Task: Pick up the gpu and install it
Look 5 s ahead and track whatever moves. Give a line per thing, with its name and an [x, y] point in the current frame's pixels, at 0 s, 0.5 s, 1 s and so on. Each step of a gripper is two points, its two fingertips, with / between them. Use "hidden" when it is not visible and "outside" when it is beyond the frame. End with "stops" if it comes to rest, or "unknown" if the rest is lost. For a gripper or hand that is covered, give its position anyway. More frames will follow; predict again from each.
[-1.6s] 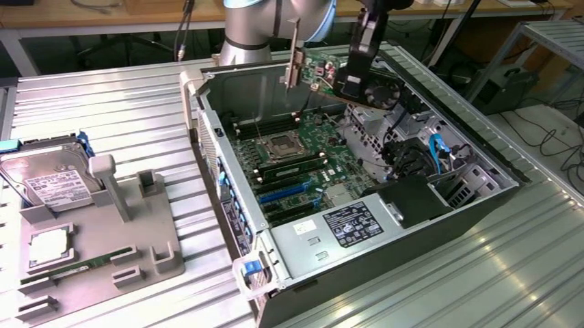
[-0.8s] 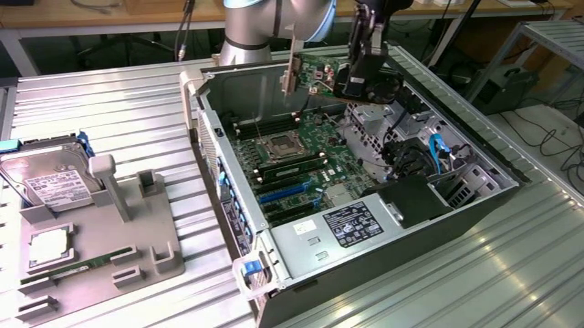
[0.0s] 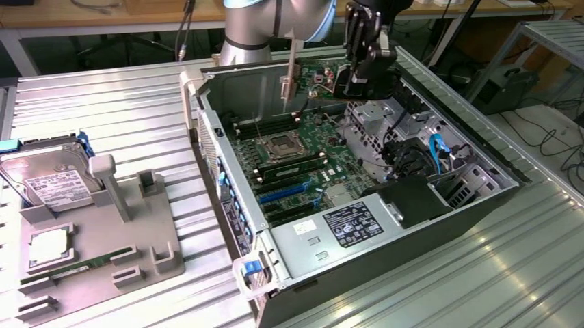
graphics card with black fan: [341, 79] [339, 82] [337, 85] [336, 88] [335, 92] [334, 97] [332, 101] [331, 104] [324, 109] [315, 115] [308, 121]
gripper: [349, 83]/[352, 91] [347, 85]/[351, 93] [343, 88]/[348, 96] [342, 91]/[347, 98] [340, 93]/[346, 100] [339, 97]/[345, 104] [337, 103]/[343, 111] [336, 107]/[342, 115] [331, 110]/[336, 117] [321, 117]/[326, 125] [313, 124]/[318, 132]

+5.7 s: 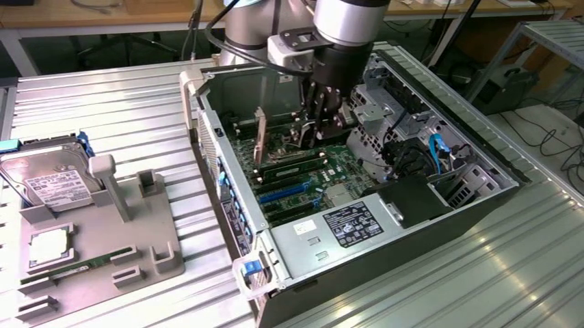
graphics card with black fan: [304, 133] [302, 140] [300, 149] [297, 158] [290, 168] [286, 175] [284, 177] stops
gripper: [312, 135]/[317, 143] [307, 141]/[312, 149] [307, 149]/[312, 156] [304, 157]/[309, 164] [296, 169]/[301, 176] [290, 177]/[294, 184] [288, 179]/[292, 187] stops

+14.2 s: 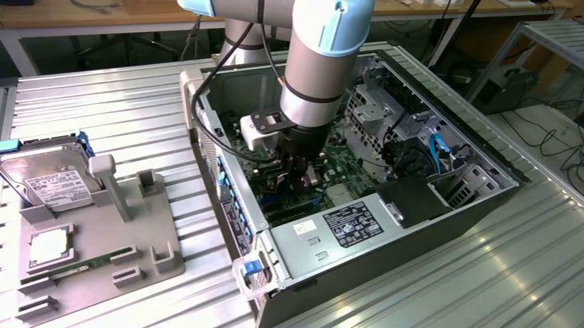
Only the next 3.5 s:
gripper: [286, 183]/[291, 190] [286, 183]/[290, 191] [286, 186]/[290, 193] [285, 186]/[289, 194] [287, 172]/[293, 183] [292, 165]/[294, 169] stops

